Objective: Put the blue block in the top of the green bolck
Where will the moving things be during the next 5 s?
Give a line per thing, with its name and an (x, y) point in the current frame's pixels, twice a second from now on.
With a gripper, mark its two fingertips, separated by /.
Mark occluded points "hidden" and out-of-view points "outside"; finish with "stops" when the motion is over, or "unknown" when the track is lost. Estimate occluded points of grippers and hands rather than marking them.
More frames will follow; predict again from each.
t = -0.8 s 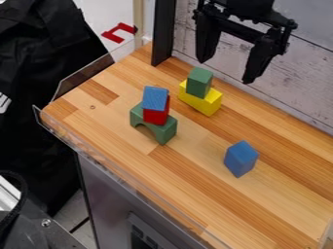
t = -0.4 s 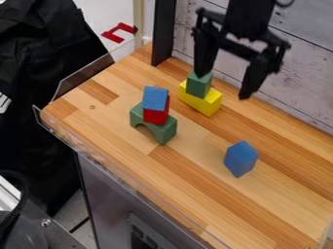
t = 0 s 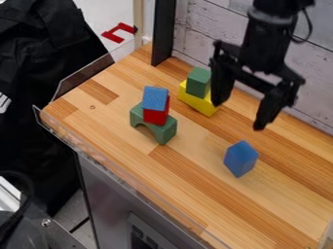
blue cube: (241, 159) (241, 159) (241, 159) (240, 159) (240, 160) (245, 122) (255, 58) (231, 25) (216, 33) (211, 44) (206, 56)
black robot gripper: (216, 104)/(258, 128) (219, 137)/(257, 163) (222, 146)/(260, 172) (220, 152)/(254, 175) (218, 158)/(247, 178) (222, 125)/(253, 142) (231, 67)/(266, 80) (210, 36)/(243, 45) (197, 44)/(228, 51) (192, 54)/(222, 62) (187, 64)/(216, 72)

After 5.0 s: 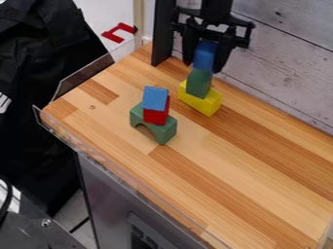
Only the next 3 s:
blue cube: (206, 56) (202, 63) (201, 66) stops
black robot gripper: (187, 64)/(216, 72) (185, 71)/(213, 78) (181, 74)/(212, 83) (179, 64)/(216, 73) (174, 34)/(219, 43) (185, 17)/(235, 33) (180, 62)/(229, 80)

